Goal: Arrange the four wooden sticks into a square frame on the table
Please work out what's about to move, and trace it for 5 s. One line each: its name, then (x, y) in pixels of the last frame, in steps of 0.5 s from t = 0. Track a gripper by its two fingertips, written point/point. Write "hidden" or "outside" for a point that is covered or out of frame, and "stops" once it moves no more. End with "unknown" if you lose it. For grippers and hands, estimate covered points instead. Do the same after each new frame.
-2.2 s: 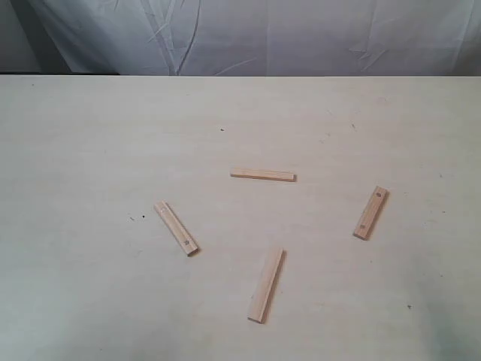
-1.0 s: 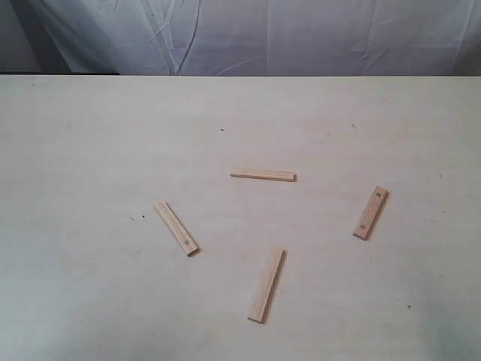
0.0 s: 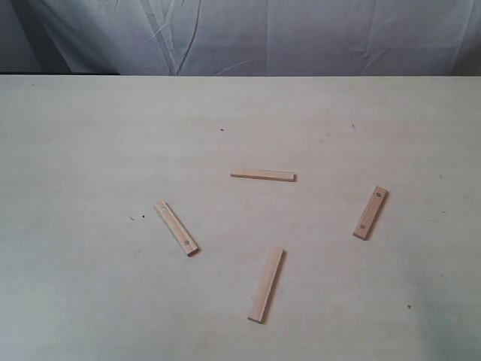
plain wooden stick: (266, 286) (266, 286) (266, 286) (266, 286) (266, 286) (266, 286) (265, 284) (261, 244) (250, 198) (232, 184) (233, 187)
robot's left gripper: outside outside outside (136, 196)/(136, 197) (265, 261)/(265, 261) (265, 269)/(273, 273) (255, 273)/(281, 286) (254, 273)/(269, 282) (232, 174)/(246, 178) (231, 184)/(245, 186) (232, 190)/(245, 191)

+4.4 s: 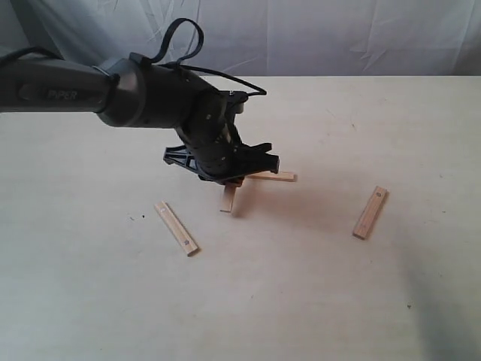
robot's left gripper: (229, 182)/(243, 184) (232, 190)/(245, 191) (229, 186)/(250, 189) (204, 127)/(204, 128) (138, 79)/(139, 79) outside outside outside outside stops
robot's right gripper: outside outside outside outside outside outside outside (383, 200)/(383, 200) (357, 194)/(396, 213) (363, 208)/(389, 221) (378, 213)/(383, 215)

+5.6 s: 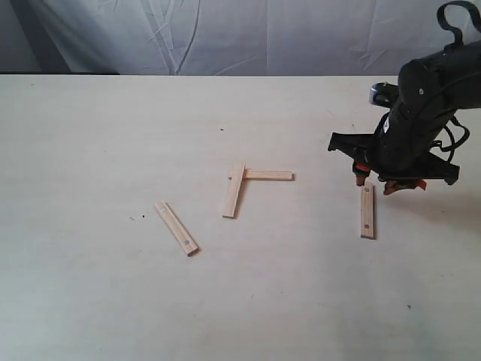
darker wooden stick with two dots: (368, 211) (366, 209) (345, 177) (297, 167) (277, 183) (280, 191) stops
light wooden stick with two dots: (176, 228) (176, 228) (176, 228) (176, 228) (176, 228) (176, 228) (176, 228) (191, 221) (230, 202) (265, 186) (257, 197)
robot's right gripper: (361, 183)/(388, 190) (353, 208)/(382, 215) (354, 190)/(369, 194) (275, 171)/(289, 174) (275, 192)/(289, 194) (226, 188)/(256, 187) (164, 214)/(194, 205) (164, 237)/(185, 227) (187, 203)/(198, 192) (265, 197)/(269, 185) (252, 200)/(255, 188)

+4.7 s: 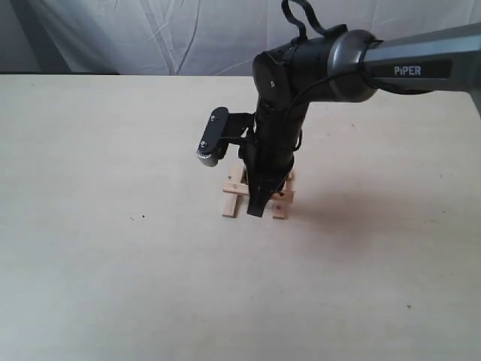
light wooden stick with two dots: (259, 193) (257, 201) (256, 205) stops
robot's right gripper: (258, 200)/(261, 188) (253, 203)/(256, 190) (252, 208)/(257, 185) (289, 154)/(290, 154) (406, 129)/(407, 129) (449, 84)/(449, 84) outside outside outside outside outside

